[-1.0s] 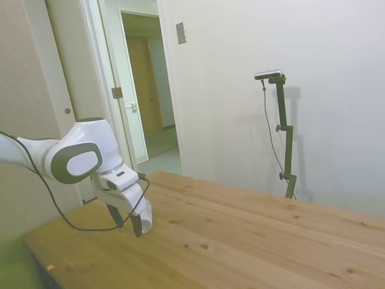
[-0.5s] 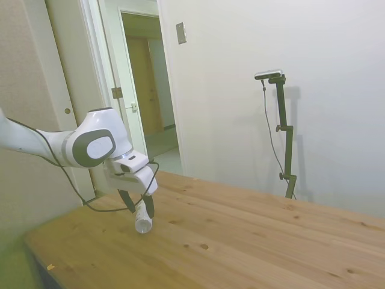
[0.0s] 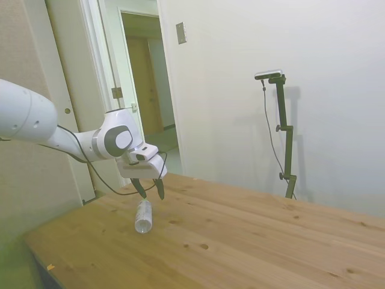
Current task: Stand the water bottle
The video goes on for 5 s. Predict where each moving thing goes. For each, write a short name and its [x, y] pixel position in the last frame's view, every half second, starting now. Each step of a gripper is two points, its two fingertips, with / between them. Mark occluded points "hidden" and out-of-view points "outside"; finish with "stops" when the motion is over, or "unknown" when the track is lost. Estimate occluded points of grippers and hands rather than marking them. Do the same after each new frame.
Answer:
water bottle with green cap: [144, 216] [144, 216] [144, 216] [144, 216] [144, 216] [144, 216] [144, 217] [144, 218] [145, 214] [158, 198] [172, 191]
gripper: [162, 197]/[146, 196] [159, 192]/[144, 192] [156, 195]/[141, 195] [152, 202]/[137, 202] [155, 204]/[139, 205] [157, 204]/[141, 205] [158, 203]/[145, 204] [159, 203]/[153, 203] [162, 200]/[159, 199] [171, 175]/[169, 175] [174, 167]/[172, 166]

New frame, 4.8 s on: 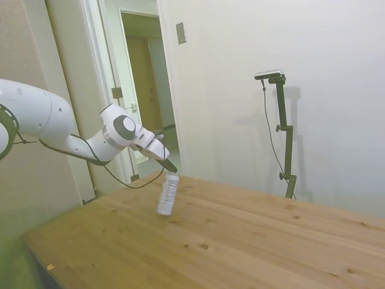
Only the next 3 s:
water bottle with green cap: [168, 192] [177, 188] [181, 190] [180, 194] stops
gripper: [175, 170]/[172, 170] [175, 164]/[173, 163] [177, 172]/[176, 171] [175, 173]/[173, 172] [174, 174]/[170, 171] [145, 182]/[134, 176] [138, 171]/[124, 167]

